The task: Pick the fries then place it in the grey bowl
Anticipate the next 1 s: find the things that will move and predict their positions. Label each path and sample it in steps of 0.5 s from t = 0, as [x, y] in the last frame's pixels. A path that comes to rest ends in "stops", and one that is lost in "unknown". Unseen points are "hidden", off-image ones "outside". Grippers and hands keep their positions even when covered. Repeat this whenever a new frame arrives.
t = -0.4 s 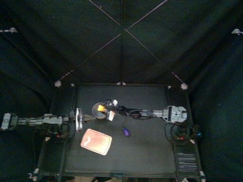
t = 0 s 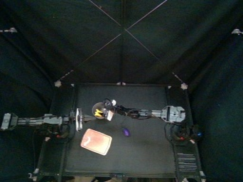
robot's right gripper: [104, 110] [112, 113] [128, 122]

